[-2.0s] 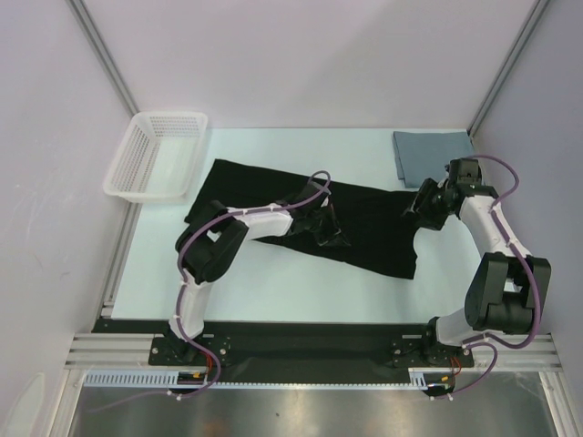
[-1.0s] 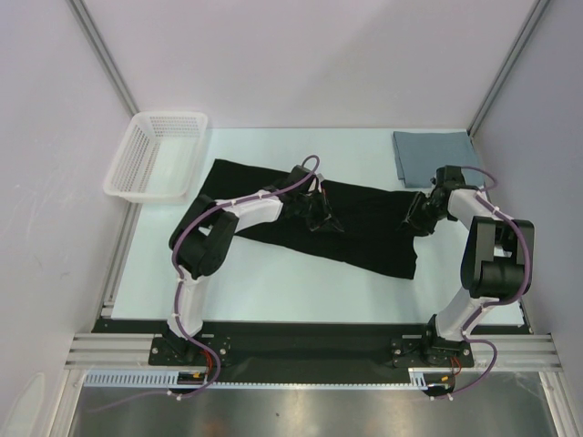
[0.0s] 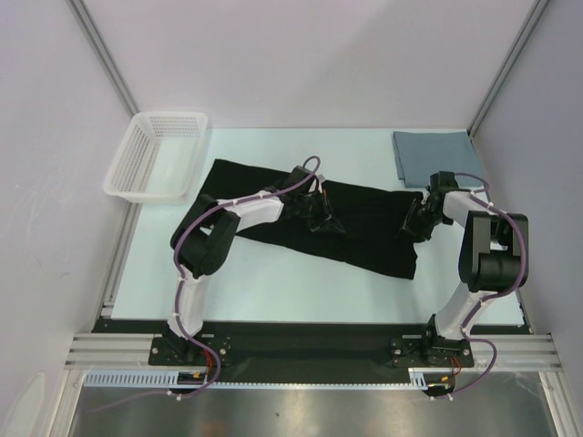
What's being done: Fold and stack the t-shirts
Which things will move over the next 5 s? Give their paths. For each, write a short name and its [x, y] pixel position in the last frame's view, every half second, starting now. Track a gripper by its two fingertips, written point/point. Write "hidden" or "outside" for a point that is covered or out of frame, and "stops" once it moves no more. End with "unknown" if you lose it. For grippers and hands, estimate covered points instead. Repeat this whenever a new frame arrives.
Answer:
robot's left gripper: [344, 231]/[344, 231] [343, 230]/[343, 230] [337, 213]/[337, 213] [340, 209]/[340, 209] [331, 213]/[331, 213] [329, 216]/[329, 216] [333, 227]/[334, 227] [321, 223]/[328, 220] [338, 213]/[342, 211] [333, 217]/[338, 215] [268, 200]/[284, 196]
robot's right gripper: [396, 237]/[402, 241] [399, 231]/[399, 231] [396, 210]/[396, 210] [393, 197]/[393, 197] [395, 200]/[395, 200] [394, 211]/[394, 211] [397, 209]/[397, 209] [403, 213]/[408, 216] [376, 198]/[377, 199] [381, 209]/[383, 211] [388, 191]/[402, 201]

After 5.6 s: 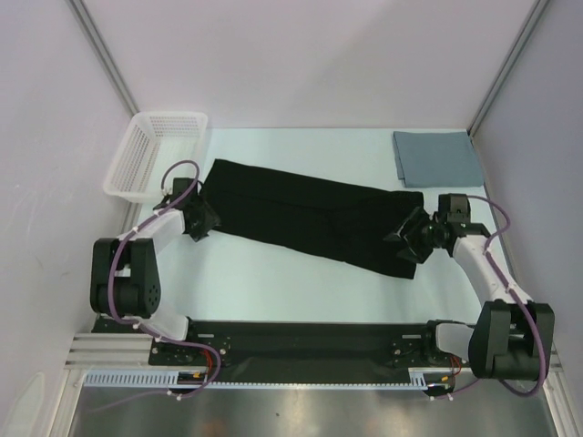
black t-shirt: [313, 218] [313, 218] [313, 218] [304, 221] [288, 220] [286, 209] [303, 210] [319, 217] [326, 223] [329, 230] [329, 234]
robot's left gripper: [208, 233]/[218, 224] [200, 230]/[207, 222] [205, 223]/[205, 223] [198, 241]/[198, 241] [182, 259]/[182, 259] [229, 270]/[229, 270] [296, 286]/[296, 286] [338, 300]/[338, 300] [346, 309]/[346, 308] [346, 306]/[365, 300] [285, 255]/[300, 253]
robot's right gripper: [386, 238]/[397, 252] [392, 253]/[403, 274] [396, 261]/[406, 280] [400, 269]/[404, 274] [377, 229]/[379, 230] [363, 178]/[365, 179] [358, 156]/[360, 157] [378, 154]/[380, 155] [377, 148]/[379, 149] [371, 144]/[388, 150] [379, 158]/[402, 166]

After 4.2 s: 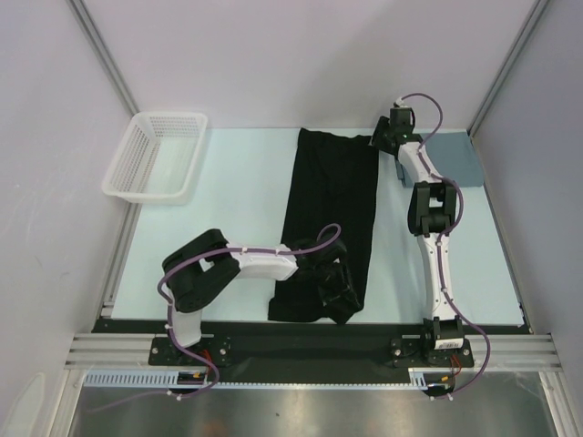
robot's left gripper: [350, 312]/[361, 307] [347, 284]/[365, 283] [263, 286]/[277, 280] [257, 315]/[273, 308] [261, 318]/[273, 314] [264, 316]/[274, 314] [269, 314]/[275, 314] [270, 313]/[278, 312] [276, 310]/[276, 310] [279, 317]/[279, 317] [283, 313]/[283, 313]
robot's right gripper: [371, 143]/[381, 147] [382, 130]/[403, 136] [346, 238]/[366, 243] [350, 322]/[368, 327] [360, 329]/[375, 337] [355, 328]/[368, 336] [354, 328]/[364, 335] [354, 328]/[363, 335] [364, 328]/[364, 328] [367, 325]/[367, 325] [367, 316]/[367, 316]

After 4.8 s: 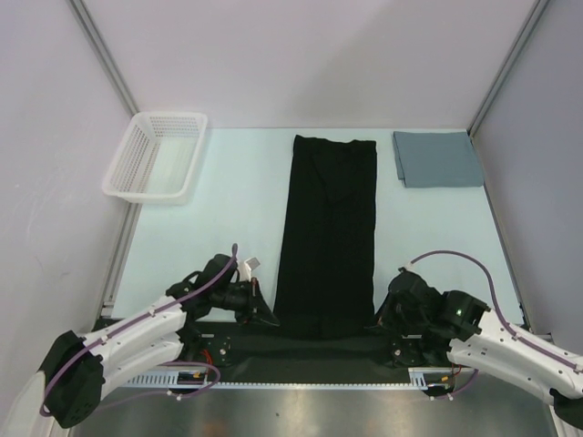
black t-shirt: [329, 239] [330, 222] [332, 207] [332, 202] stops
robot's left gripper: [278, 323]/[278, 323] [290, 265]/[290, 265] [297, 219]/[297, 219] [297, 200]/[297, 200] [296, 198]/[296, 198] [294, 197]/[295, 195] [273, 188]/[280, 184] [294, 227]/[296, 226] [290, 250]/[290, 249] [296, 232]/[298, 231] [288, 255]/[290, 254]
robot's right gripper: [368, 327]/[368, 327] [373, 270]/[373, 270] [377, 229]/[377, 229] [376, 209]/[376, 209] [374, 206]/[374, 206] [372, 198]/[374, 200] [375, 187]/[381, 191] [351, 238]/[352, 239] [364, 264]/[365, 265] [360, 237]/[361, 237] [376, 263]/[377, 264]

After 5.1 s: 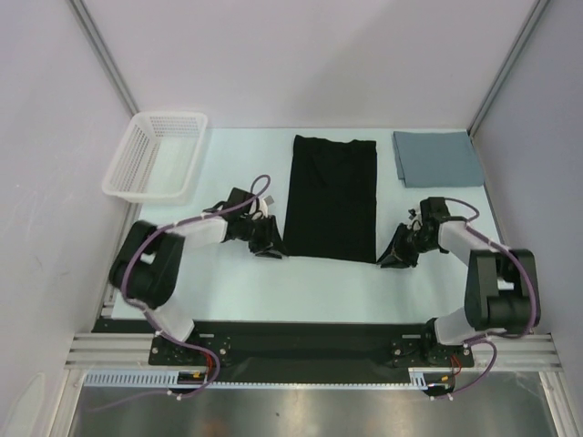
black t-shirt: [332, 199] [332, 199] [332, 199] [332, 199] [332, 199] [331, 201] [326, 212] [325, 232] [325, 239] [327, 222] [327, 212]
robot's left gripper: [283, 256]/[288, 254] [275, 272]/[281, 263] [276, 258]/[280, 248] [280, 254]/[285, 244] [284, 254]/[286, 248] [285, 250]/[285, 250] [277, 264]/[277, 264] [273, 286]/[273, 286] [265, 286]/[265, 286] [282, 205]/[282, 205] [291, 173]/[291, 173]
robot's right gripper: [378, 263]/[381, 265] [373, 268]/[379, 279] [374, 257]/[378, 270] [373, 257]/[376, 267] [374, 255]/[376, 262] [373, 259]/[373, 259] [373, 269]/[373, 269] [366, 299]/[366, 299] [360, 313]/[360, 313] [365, 226]/[365, 226] [369, 192]/[369, 192]

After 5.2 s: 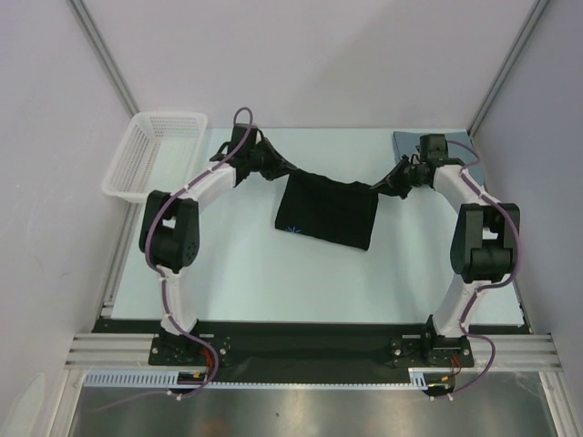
robot's left gripper: [296, 169]/[296, 169] [302, 167]/[302, 167] [299, 167]/[299, 167] [298, 164]/[299, 163] [286, 155]/[293, 152] [318, 196]/[321, 195] [299, 211]/[301, 211] [307, 210]/[309, 210] [296, 222]/[299, 221] [326, 225]/[328, 224] [301, 213]/[309, 212]
robot's right gripper: [372, 190]/[372, 190] [378, 188]/[378, 188] [377, 185]/[377, 185] [379, 185]/[379, 185] [387, 165]/[396, 172] [347, 197]/[347, 198] [368, 194]/[369, 196] [328, 211]/[329, 213] [358, 218]/[359, 220] [349, 231]/[350, 233] [378, 205]/[385, 214]

